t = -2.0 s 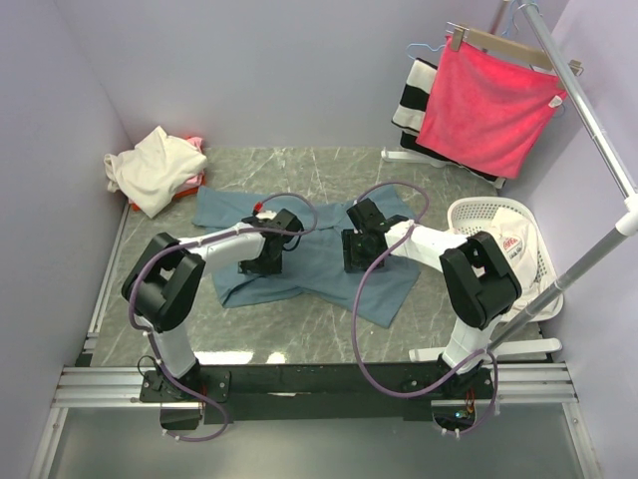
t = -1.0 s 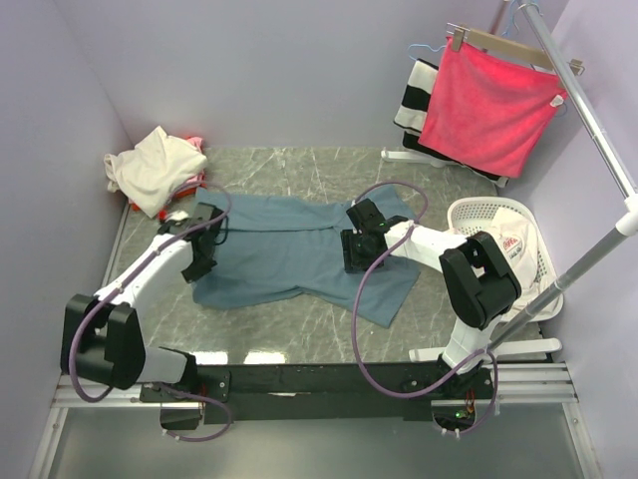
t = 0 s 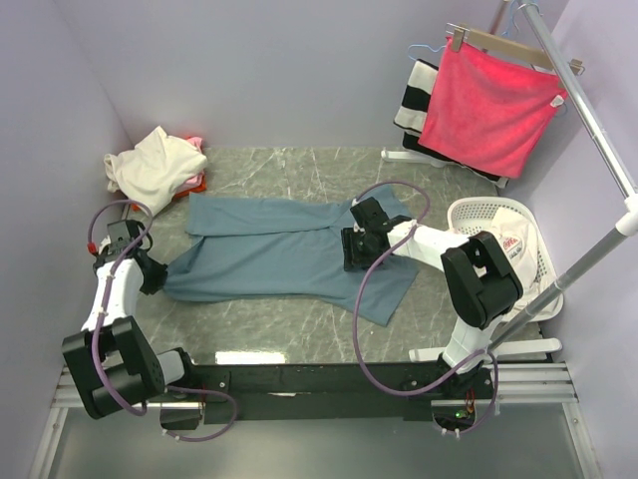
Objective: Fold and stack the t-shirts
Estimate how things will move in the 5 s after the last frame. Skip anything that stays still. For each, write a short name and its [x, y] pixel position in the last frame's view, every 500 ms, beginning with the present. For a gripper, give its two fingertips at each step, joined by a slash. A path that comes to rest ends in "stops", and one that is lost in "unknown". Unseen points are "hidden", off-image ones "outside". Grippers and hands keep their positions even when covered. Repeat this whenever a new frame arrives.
blue-grey t-shirt: [302, 252] [297, 252] [291, 249] [291, 249] [291, 249] [287, 249] [289, 252] [290, 252] [297, 263] stops
robot's left gripper: [158, 287]/[162, 282] [156, 258]/[175, 235] [172, 253]/[197, 238] [180, 246]/[203, 237] [189, 248]/[200, 245] [162, 255]/[171, 251] [149, 259]/[169, 249] [200, 231]/[223, 220] [213, 280]/[235, 269] [223, 267]/[246, 256] [237, 259]/[261, 250]
robot's right gripper: [345, 268]/[362, 267] [337, 258]/[353, 257] [333, 253]/[349, 252] [334, 256]/[351, 254] [333, 256]/[350, 255] [335, 256]/[351, 256] [340, 259]/[357, 258] [360, 273]/[378, 273] [371, 299]/[391, 303] [371, 304]/[392, 310] [363, 338]/[386, 345]

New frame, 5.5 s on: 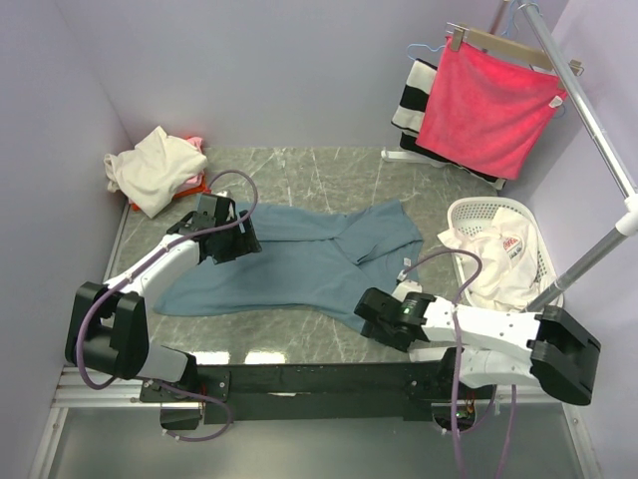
blue-grey t-shirt: [299, 264] [292, 259] [287, 254] [285, 252] [285, 252] [285, 252] [286, 253] [289, 256] [299, 267] [302, 270] [303, 273]
robot's left gripper: [236, 257]/[260, 248] [236, 258]/[261, 249] [236, 258]/[261, 250] [234, 257]/[259, 249] [227, 259]/[255, 250] [220, 265]/[251, 255] [219, 266]/[250, 255] [212, 264]/[244, 255] [209, 261]/[242, 253] [208, 263]/[242, 256] [214, 238]/[247, 230]
robot's right gripper: [368, 333]/[390, 342] [367, 305]/[367, 305] [373, 245]/[373, 245] [369, 218]/[394, 225] [346, 249]/[368, 252] [351, 263]/[364, 264] [366, 272]/[366, 272] [380, 288]/[380, 288] [387, 324]/[387, 324] [391, 328]/[391, 328] [377, 258]/[407, 267]

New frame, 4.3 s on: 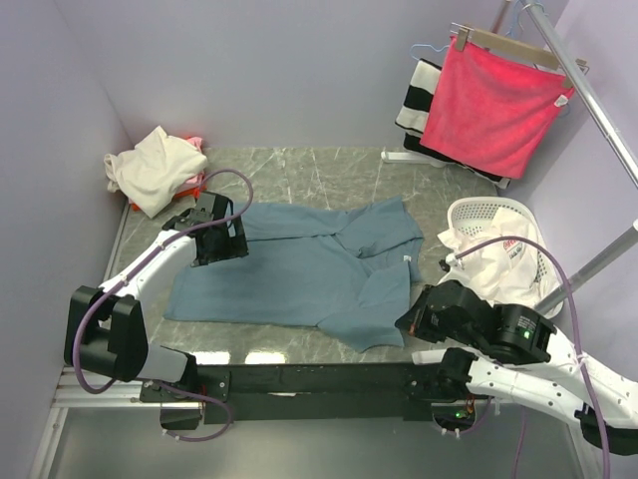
blue-grey t-shirt: [301, 269] [303, 272] [304, 273] [306, 271] [306, 260] stops
robot's left gripper: [208, 262]/[242, 254] [211, 258]/[244, 251] [226, 224]/[257, 216] [229, 230]/[258, 222] [231, 215]/[259, 206] [234, 217]/[261, 205] [233, 214]/[262, 203] [225, 226]/[254, 216] stops
robot's right gripper: [396, 322]/[396, 322] [375, 296]/[405, 302] [365, 236]/[387, 241] [357, 220]/[377, 225] [353, 202]/[372, 207] [362, 185]/[382, 190] [365, 188]/[386, 192] [361, 220]/[380, 223] [364, 225]/[375, 226] [370, 230]/[370, 230] [362, 249]/[362, 249]

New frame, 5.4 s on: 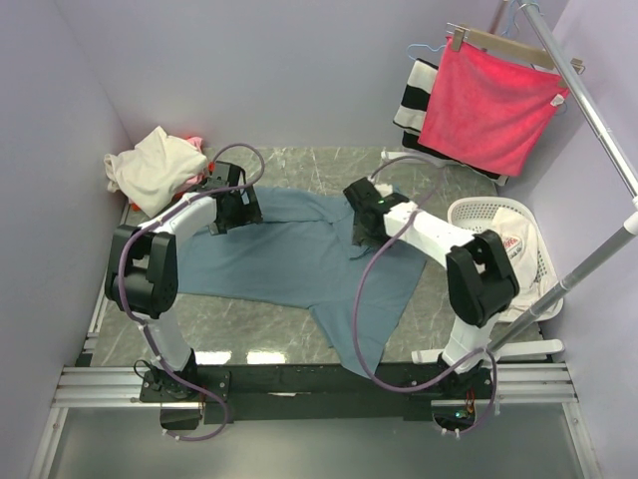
blue-grey t-shirt: [306, 258] [306, 259] [306, 259] [306, 259] [306, 259] [306, 259] [306, 259] [307, 259] [313, 259] [324, 259] [328, 259]
robot's left gripper: [227, 231]/[257, 222] [228, 231]/[258, 222] [228, 234]/[258, 225] [229, 235]/[259, 226] [229, 235]/[259, 226] [230, 236]/[260, 227] [228, 234]/[258, 226] [223, 245]/[253, 237] [228, 255]/[258, 247] [247, 266]/[277, 258] [205, 246]/[235, 234]
robot's right gripper: [363, 244]/[381, 245] [384, 228]/[401, 232] [382, 217]/[399, 221] [393, 229]/[393, 229] [403, 233]/[403, 233] [391, 256]/[406, 259] [378, 219]/[394, 223] [384, 222]/[398, 226] [387, 215]/[400, 220] [402, 199]/[420, 204] [378, 189]/[399, 194]

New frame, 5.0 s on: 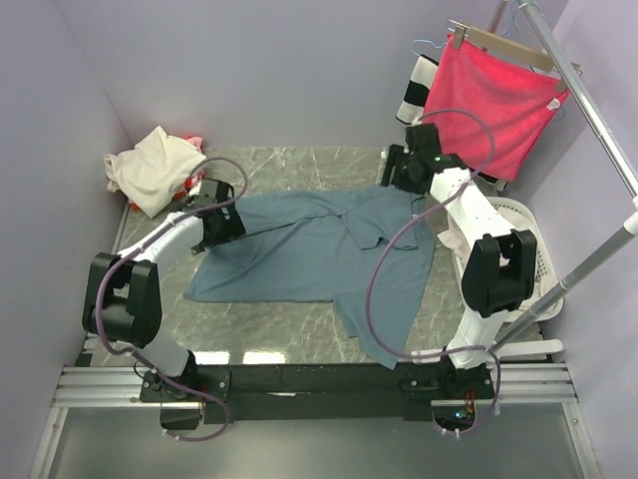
robot's left gripper: [206, 248]/[237, 236] [230, 207]/[258, 197] [221, 214]/[249, 204] [217, 210]/[245, 200] [199, 256]/[229, 241] [189, 293]/[216, 272] [181, 304]/[205, 280] [181, 301]/[205, 277] [185, 296]/[208, 272] [194, 293]/[207, 280] [201, 291]/[201, 291]
robot's right gripper: [382, 185]/[403, 190] [356, 267]/[377, 269] [349, 290]/[370, 292] [366, 288]/[394, 289] [374, 306]/[403, 312] [391, 332]/[421, 344] [392, 336]/[423, 350] [392, 337]/[420, 348] [385, 333]/[410, 342] [394, 339]/[394, 339] [397, 328]/[397, 328]

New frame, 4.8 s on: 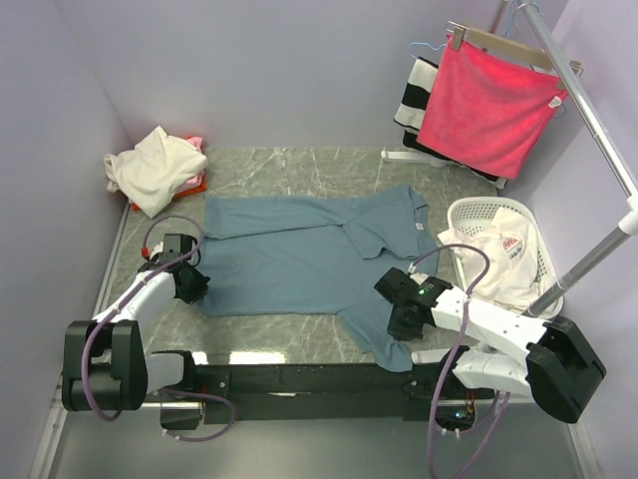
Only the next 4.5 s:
blue-grey t-shirt: [323, 265] [323, 255] [325, 236] stops
robot's left gripper: [203, 293]/[203, 293] [197, 268]/[197, 268] [199, 242]/[200, 242] [190, 243]/[210, 227] [196, 265]/[216, 247] [198, 260]/[218, 243] [201, 257]/[216, 243] [201, 256]/[217, 242] [201, 256]/[217, 242] [207, 252]/[207, 252]
robot's right gripper: [397, 337]/[397, 337] [399, 295]/[399, 295] [400, 249]/[400, 249] [387, 215]/[415, 222] [375, 268]/[397, 276] [369, 264]/[388, 271] [375, 268]/[380, 270] [369, 266]/[385, 273] [376, 271]/[377, 271] [385, 262]/[385, 262]

